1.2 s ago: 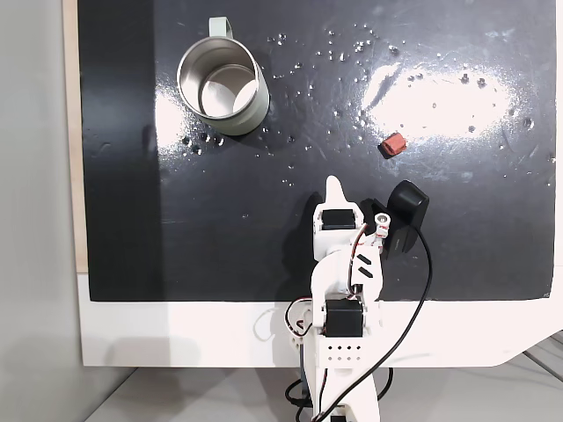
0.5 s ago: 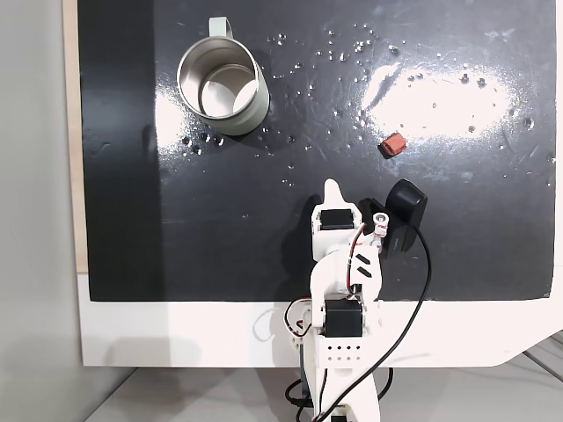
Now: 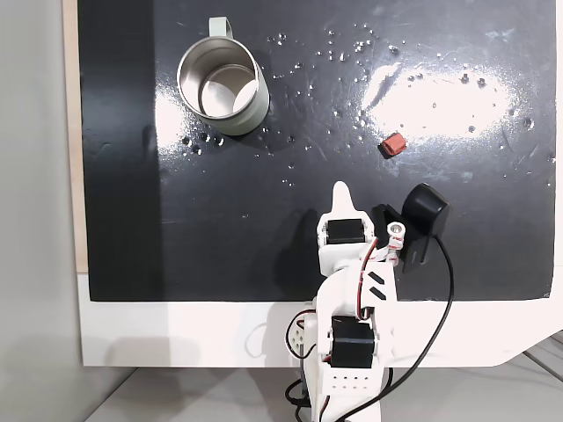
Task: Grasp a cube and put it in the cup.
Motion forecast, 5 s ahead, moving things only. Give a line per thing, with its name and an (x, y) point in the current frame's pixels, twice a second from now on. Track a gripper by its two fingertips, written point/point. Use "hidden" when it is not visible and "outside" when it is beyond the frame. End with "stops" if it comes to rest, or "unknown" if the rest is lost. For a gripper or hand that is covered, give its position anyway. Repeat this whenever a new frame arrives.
small red cube: (393, 144) (393, 144) (393, 144) hidden hidden (393, 144) (393, 144) hidden (404, 148) (411, 150) hidden
gripper: (346, 185)/(346, 185) (391, 168)/(391, 168) (410, 145)/(410, 145) (399, 156)/(399, 156) (398, 155)/(387, 137) (398, 162)/(385, 134) (399, 165)/(387, 140) (393, 161)/(383, 141) (402, 162)/(400, 157) (409, 163)/(407, 158) (440, 151)/(439, 145)

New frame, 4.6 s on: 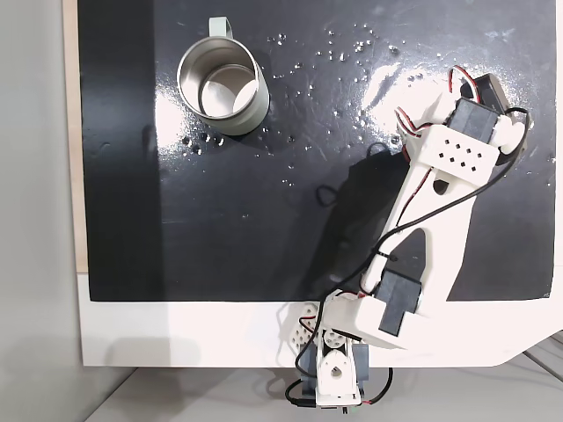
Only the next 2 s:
gripper: (414, 160)/(412, 155) (450, 150)/(449, 144) (418, 82)/(417, 75) (272, 71)/(269, 65) (238, 81)/(236, 75)

